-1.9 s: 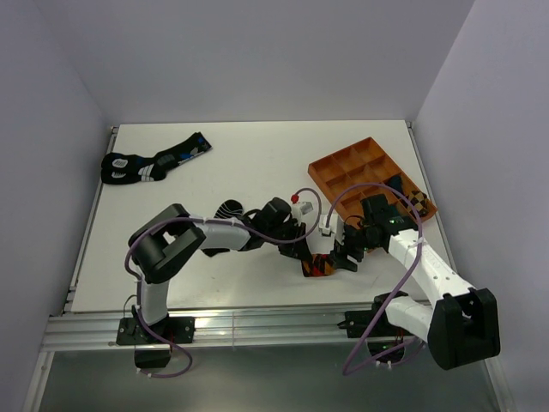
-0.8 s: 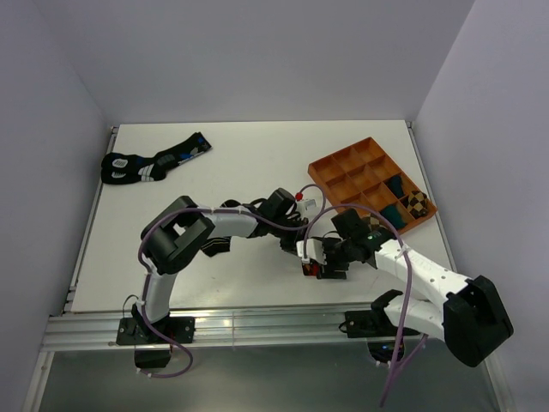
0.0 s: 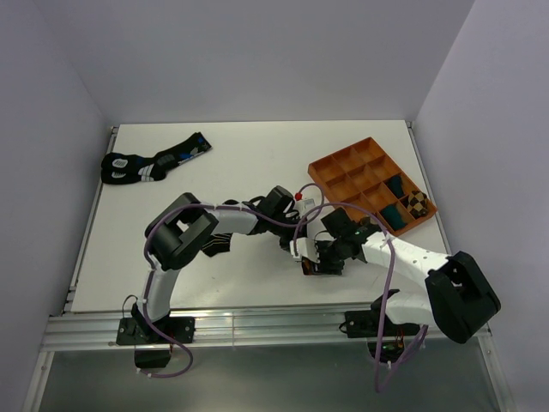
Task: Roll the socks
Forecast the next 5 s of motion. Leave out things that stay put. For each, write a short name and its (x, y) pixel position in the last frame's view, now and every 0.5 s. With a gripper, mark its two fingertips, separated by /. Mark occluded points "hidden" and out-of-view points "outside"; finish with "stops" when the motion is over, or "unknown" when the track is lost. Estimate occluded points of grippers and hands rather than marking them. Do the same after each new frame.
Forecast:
red, yellow and black argyle sock roll: (316, 265) (313, 258) (310, 252) (322, 222) (340, 185) hidden hidden hidden hidden hidden hidden
robot's left gripper: (311, 259)/(311, 259) (308, 253)/(310, 253) (299, 228)/(303, 227) (289, 216)/(293, 215) (282, 211)/(285, 210) (281, 215)/(284, 214) (280, 217)/(283, 217) (281, 219)/(284, 218) (282, 221)/(284, 220) (283, 222)/(285, 222) (283, 225)/(285, 225)
robot's right gripper: (321, 272)/(319, 259) (319, 269)/(318, 256) (317, 262)/(317, 250) (318, 247)/(319, 236) (345, 190)/(353, 181) (383, 179)/(394, 174) (385, 192)/(395, 187) (384, 195)/(394, 190) (384, 200)/(393, 195) (381, 202)/(389, 196) (377, 204)/(386, 199)

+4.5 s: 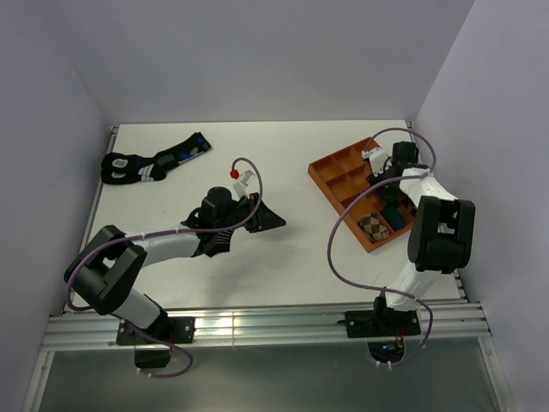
black socks with thin white stripes: (220, 228) (220, 228) (220, 228) (220, 228) (220, 228) (220, 228) (220, 228) (220, 228) (220, 228) (227, 226) (255, 231)
robot's left gripper: (283, 222)/(285, 222) (283, 225)/(285, 224) (285, 224)/(288, 224) (288, 223)/(290, 223) (289, 225)/(291, 225) (289, 224)/(291, 224) (289, 224)/(292, 223) (276, 217)/(280, 216) (224, 209)/(228, 206) (221, 222)/(224, 220) (253, 225)/(256, 223)
robot's right gripper: (381, 202)/(390, 196) (377, 204)/(386, 199) (373, 207)/(382, 205) (373, 207)/(382, 206) (372, 206)/(384, 204) (374, 206)/(390, 204) (377, 202)/(394, 199) (384, 189)/(403, 186) (383, 189)/(402, 181) (376, 199)/(393, 188) (357, 204)/(372, 191)

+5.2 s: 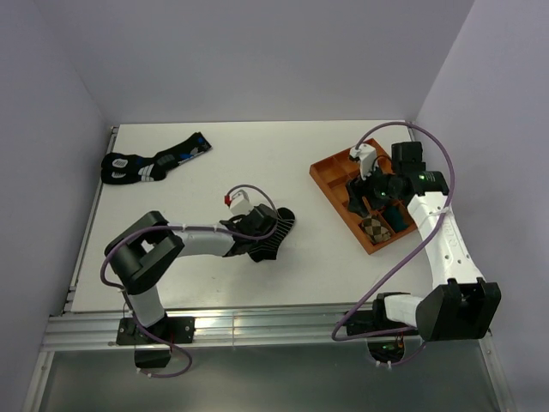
black socks with thin white stripes: (272, 235) (267, 238) (264, 239) (264, 239) (264, 239) (264, 238) (264, 238) (264, 238) (265, 239) (265, 242) (266, 246)
robot's left gripper: (268, 230)/(271, 228) (261, 222)/(268, 218) (210, 192)/(216, 186) (207, 196)/(215, 191) (204, 194)/(213, 189) (202, 189)/(212, 184) (205, 189)/(215, 185) (207, 190)/(217, 185) (208, 189)/(217, 184) (213, 202)/(222, 198) (220, 222)/(222, 222)
robot's right gripper: (348, 208)/(362, 195) (332, 210)/(345, 195) (292, 244)/(298, 227) (259, 266)/(262, 252) (247, 266)/(250, 254) (251, 264)/(253, 255) (254, 266)/(257, 256) (256, 267)/(259, 257) (258, 269)/(260, 259) (259, 274)/(260, 272) (260, 260)/(260, 259)

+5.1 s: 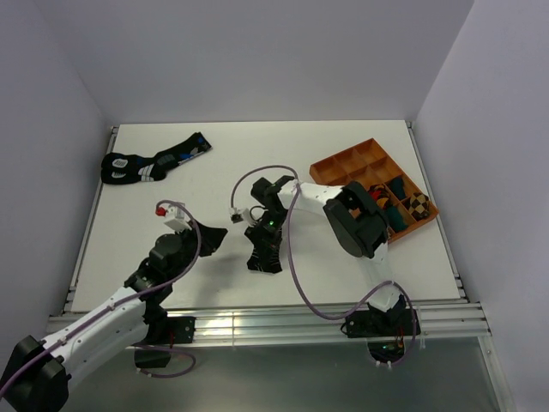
black socks with thin white stripes: (266, 247) (268, 245) (270, 245) (271, 245) (272, 244) (272, 244) (273, 243) (274, 243) (274, 242) stops
robot's left gripper: (223, 229)/(225, 229) (246, 244)/(248, 244) (252, 256)/(256, 257) (257, 253)/(263, 256) (253, 256)/(260, 259) (258, 255)/(260, 256) (255, 259)/(262, 261) (253, 258)/(261, 262) (257, 258)/(264, 262) (267, 257)/(269, 258) (269, 256)/(269, 256)
robot's right gripper: (262, 266)/(263, 265) (263, 264)/(264, 264) (265, 264)/(266, 264) (266, 264)/(267, 263) (267, 264)/(267, 263) (267, 264)/(268, 263) (267, 263)/(268, 262) (268, 262)/(269, 261) (269, 261)/(270, 261) stops

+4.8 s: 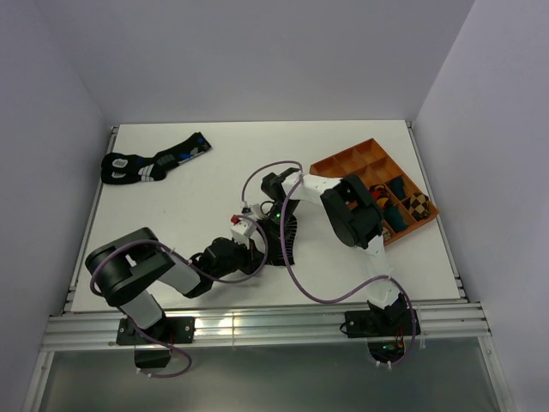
black socks with thin white stripes: (280, 241) (275, 246) (271, 251) (268, 255) (271, 256) (272, 256) (272, 256) (272, 256) (271, 254) (272, 254) (275, 257)
robot's left gripper: (268, 257)/(268, 257) (260, 258)/(260, 258) (257, 264)/(257, 264) (254, 275)/(254, 275) (258, 276)/(258, 276) (258, 275)/(258, 275) (258, 275)/(258, 275) (258, 275)/(258, 275) (252, 258)/(256, 255) (239, 252)/(242, 250) (248, 252)/(251, 252)
robot's right gripper: (271, 260)/(272, 260) (269, 247)/(275, 240) (289, 236)/(294, 228) (286, 264)/(286, 253) (273, 287)/(270, 276) (268, 289)/(266, 279) (266, 285)/(264, 276) (264, 278)/(264, 277) (262, 271)/(262, 270) (266, 272)/(266, 271) (269, 275)/(269, 274)

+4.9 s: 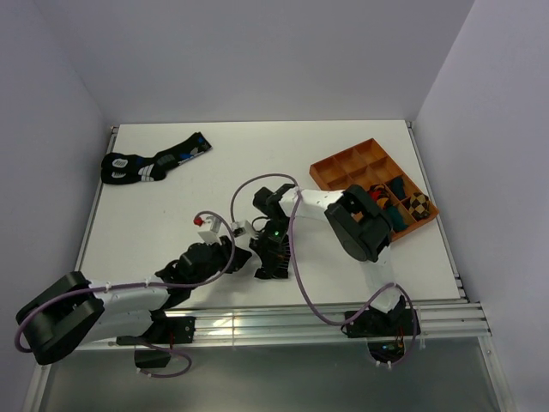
black socks with thin white stripes: (274, 257) (279, 257) (281, 256) (283, 256) (287, 255) stops
robot's left gripper: (247, 252)/(250, 252) (258, 258)/(262, 260) (266, 268)/(271, 271) (274, 267)/(274, 267) (280, 267)/(280, 267) (285, 267)/(285, 267) (286, 267)/(286, 267) (285, 269)/(285, 269) stops
robot's right gripper: (268, 275)/(268, 275) (272, 275)/(272, 275) (275, 273)/(275, 273) (277, 273)/(278, 272) (278, 267)/(281, 261) (285, 242)/(290, 235) (304, 225)/(311, 219) (319, 232)/(324, 226) (315, 255)/(315, 246) (300, 275)/(299, 266) (293, 278)/(291, 268)

